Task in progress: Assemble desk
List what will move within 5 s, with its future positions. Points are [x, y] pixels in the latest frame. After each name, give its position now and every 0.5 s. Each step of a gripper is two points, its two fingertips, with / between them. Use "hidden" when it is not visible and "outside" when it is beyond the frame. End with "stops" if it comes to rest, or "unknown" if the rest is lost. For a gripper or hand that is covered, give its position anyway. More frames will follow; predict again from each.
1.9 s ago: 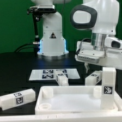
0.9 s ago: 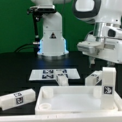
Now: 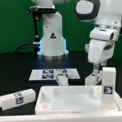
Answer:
gripper: [97, 73]/[103, 70] [90, 72]/[105, 71] [85, 73]/[103, 74] [84, 73]/[102, 76] [82, 73]/[98, 75] [80, 71]/[96, 74] [83, 73]/[99, 77] [89, 74]/[106, 77] [87, 75]/[103, 79] [86, 78]/[101, 82] [89, 79]/[96, 81]

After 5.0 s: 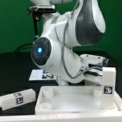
white desk leg: [93, 79] [88, 65] [81, 63] [79, 62] [73, 60] [65, 61] [53, 70] [45, 79] [45, 83] [45, 86] [45, 87]
white desk top: [76, 100] [76, 100] [76, 100] [76, 100] [76, 100] [76, 100] [76, 100] [76, 100] [76, 100] [74, 100] [73, 100]
white desk leg: [108, 88] [108, 88] [108, 88] [108, 88] [108, 88] [108, 88] [108, 88] [108, 88] [108, 88] [106, 87] [105, 87]
gripper: [89, 79]/[96, 81] [82, 63]/[89, 63] [75, 61]/[82, 61] [73, 54]/[83, 53] [66, 52]/[76, 50] [58, 51]/[69, 50] [44, 61]/[56, 61] [38, 68]/[50, 68] [39, 72]/[51, 72] [39, 77]/[51, 77] [34, 77]/[54, 78]

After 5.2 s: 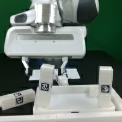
white desk leg: [46, 87] [46, 87] [44, 87] [44, 87] [47, 88] [47, 88] [47, 88] [47, 88] [45, 88] [46, 89] [46, 89]
white desk leg: [105, 87] [105, 87] [105, 87] [108, 86] stops
gripper: [32, 75]/[57, 76] [36, 74]/[63, 71] [32, 76]/[51, 75] [37, 76]/[47, 76] [43, 76]/[46, 79] [42, 75]/[51, 79] [35, 76]/[58, 76] [36, 77]/[57, 75] [42, 76]/[52, 76] [50, 76]/[51, 79] [44, 77]/[56, 81]

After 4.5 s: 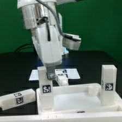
gripper: [50, 76]/[51, 79] [44, 77]/[56, 81] [37, 78]/[59, 78] [39, 77]/[63, 76] [43, 76]/[53, 77] [51, 75]/[52, 79] [44, 75]/[55, 79] [39, 77]/[59, 77] [34, 79]/[59, 78] [41, 78]/[51, 79] [43, 77]/[46, 79]

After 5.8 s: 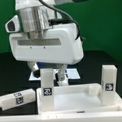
gripper: [39, 77]/[58, 80] [33, 80]/[61, 79] [42, 80]/[54, 80] [39, 79]/[49, 80] [39, 78]/[45, 81] [46, 77]/[42, 81] [47, 75]/[44, 82] [46, 76]/[56, 83] [42, 81]/[66, 84] [46, 81]/[55, 83] [51, 79]/[53, 83]

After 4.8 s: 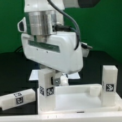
white desk top: [75, 100] [78, 100] [77, 100] [76, 100] [76, 100] [76, 100] [77, 100] stops
white desk leg: [109, 86] [112, 88] [110, 88] [109, 88] [109, 88] [109, 88] [111, 88] stops
gripper: [48, 80]/[54, 84] [55, 80]/[53, 84] [55, 80]/[50, 85] [62, 67]/[57, 75] [70, 67]/[70, 76] [77, 66]/[79, 75] [78, 72]/[80, 81] [78, 81]/[80, 90] [78, 82]/[80, 91] [73, 82]/[75, 90] [71, 88]/[73, 97]

